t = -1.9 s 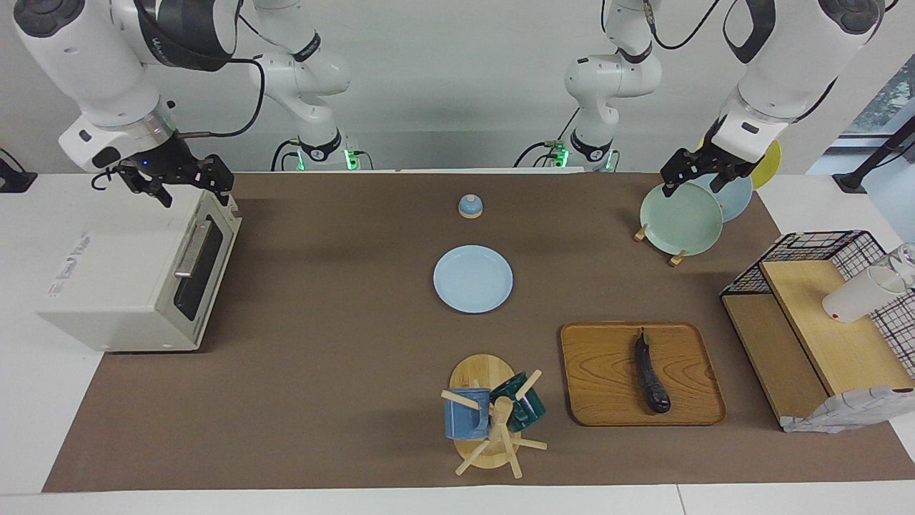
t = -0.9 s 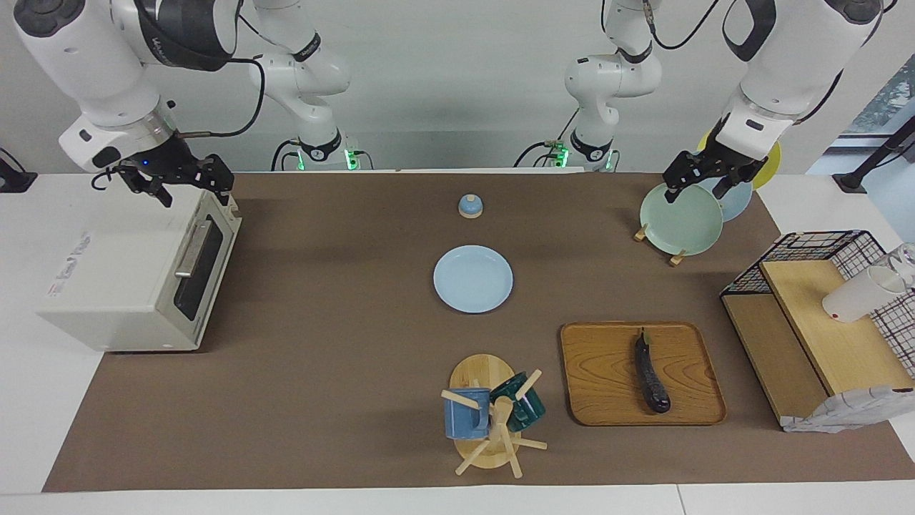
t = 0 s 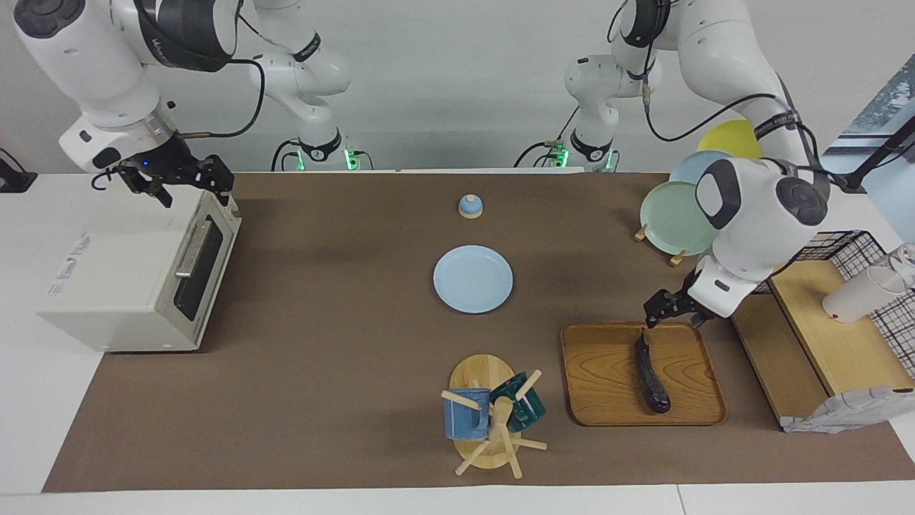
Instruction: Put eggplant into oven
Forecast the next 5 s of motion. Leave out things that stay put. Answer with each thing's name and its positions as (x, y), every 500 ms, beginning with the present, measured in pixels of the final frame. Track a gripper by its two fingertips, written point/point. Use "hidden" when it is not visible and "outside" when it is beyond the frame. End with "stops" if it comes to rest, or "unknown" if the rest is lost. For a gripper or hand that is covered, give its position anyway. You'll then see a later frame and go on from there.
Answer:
dark purple eggplant: (649, 373) (649, 373) (649, 373) (646, 375) (642, 363) (625, 313) (545, 270) (497, 262) (484, 265) (480, 276) (471, 277)
oven door with glass window: (200, 267) (200, 267) (200, 267) (200, 267) (200, 267) (200, 268) (202, 269) (222, 276) (241, 285) (249, 289) (249, 289)
robot's left gripper: (653, 326)/(695, 324) (630, 363)/(671, 366) (618, 362)/(659, 366) (624, 363)/(657, 367) (634, 363)/(646, 365) (612, 295)/(624, 295) (529, 250)/(541, 250) (484, 256)/(495, 257) (476, 258)/(487, 259) (471, 270)/(481, 271) (465, 271)/(491, 273)
robot's right gripper: (171, 204)/(223, 203) (171, 204)/(223, 203) (171, 204)/(223, 203) (184, 211)/(226, 209) (211, 236)/(213, 236) (197, 242)/(198, 242) (200, 244)/(201, 244) (258, 261)/(258, 261) (288, 286)/(289, 285) (298, 291)/(299, 291) (321, 286)/(335, 286)

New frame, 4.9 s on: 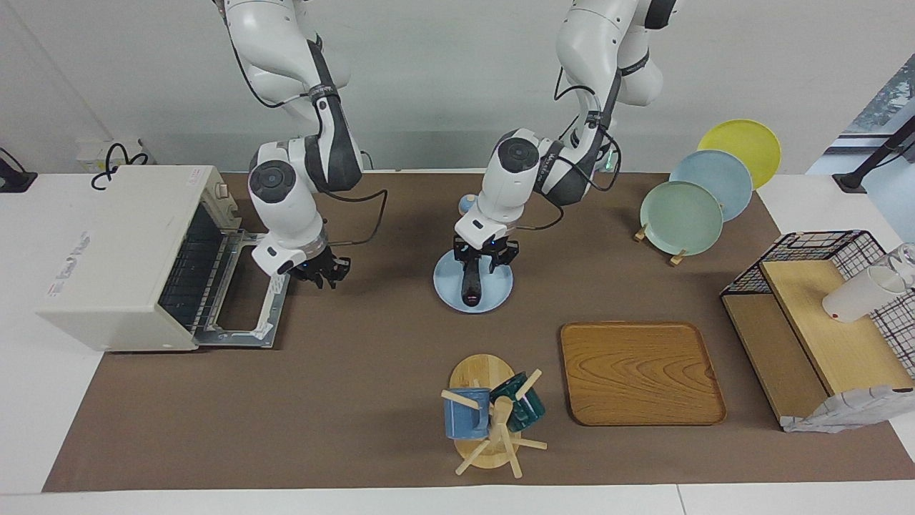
dark purple eggplant: (472, 278) (465, 276) (465, 276) (465, 276) (465, 276) (465, 276) (465, 277) (447, 280) (402, 288) (328, 275) (254, 260)
light blue plate: (473, 279) (473, 279) (473, 279) (473, 279) (473, 279) (473, 279) (471, 279) (456, 281) (413, 289) (340, 273) (267, 257)
robot's left gripper: (466, 271)/(488, 273) (513, 260)/(554, 262) (618, 248)/(661, 251) (669, 233)/(712, 233) (675, 184)/(720, 183) (668, 194)/(712, 191) (675, 178)/(720, 174) (672, 198)/(718, 194) (673, 196)/(719, 192) (674, 186)/(720, 182) (675, 187)/(720, 183)
robot's right gripper: (322, 287)/(331, 287) (350, 278)/(377, 277) (422, 264)/(462, 262) (479, 278)/(518, 276) (499, 277)/(536, 274) (501, 283)/(526, 281) (504, 284)/(513, 284) (490, 278)/(491, 278) (460, 283)/(461, 283) (388, 272)/(389, 272) (308, 248)/(309, 248)

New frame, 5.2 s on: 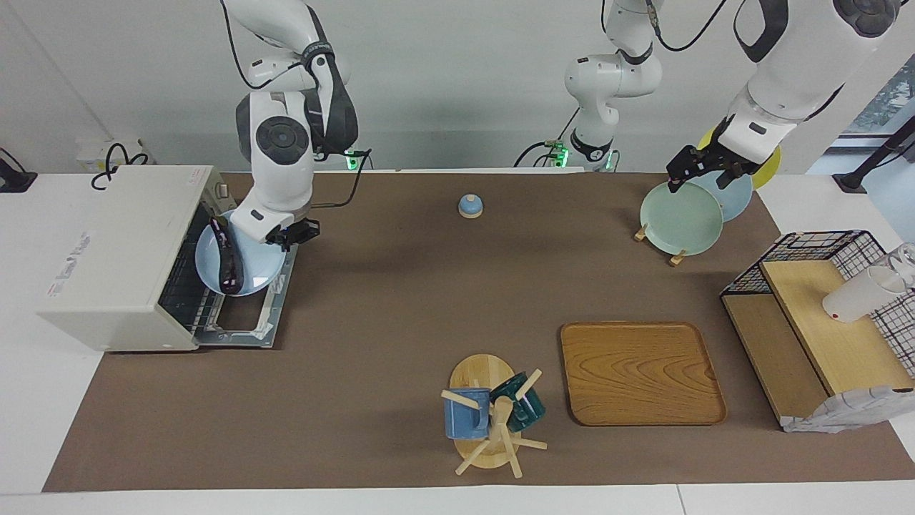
dark purple eggplant: (227, 256) (210, 264) (180, 265) (173, 267) (197, 259) (209, 258) (210, 257) (210, 257) hidden hidden hidden
light blue plate: (240, 253) (223, 263) (196, 262) (189, 265) (200, 263) (206, 263) (206, 263) (206, 263) (188, 262) (172, 262) (167, 262)
oven door with glass window: (249, 289) (249, 289) (249, 289) (249, 289) (249, 289) (249, 289) (249, 289) (249, 289) (226, 278) (205, 269) (200, 267)
robot's right gripper: (284, 249)/(286, 249) (266, 258)/(267, 258) (236, 255)/(238, 255) (227, 261)/(231, 261) (239, 264)/(265, 264) (294, 276)/(295, 276) (301, 288)/(301, 288) (291, 292)/(291, 292) (267, 270)/(268, 270) (203, 247)/(204, 247) (188, 229)/(199, 227)

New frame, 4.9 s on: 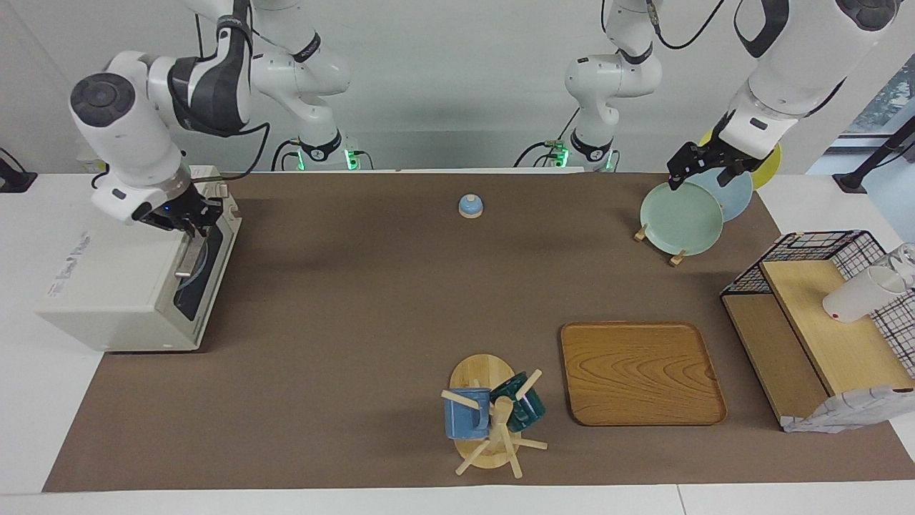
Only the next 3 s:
robot's right gripper: (192, 233)/(201, 232) (178, 221)/(220, 214) (170, 215)/(222, 208) (164, 208)/(217, 202) stops

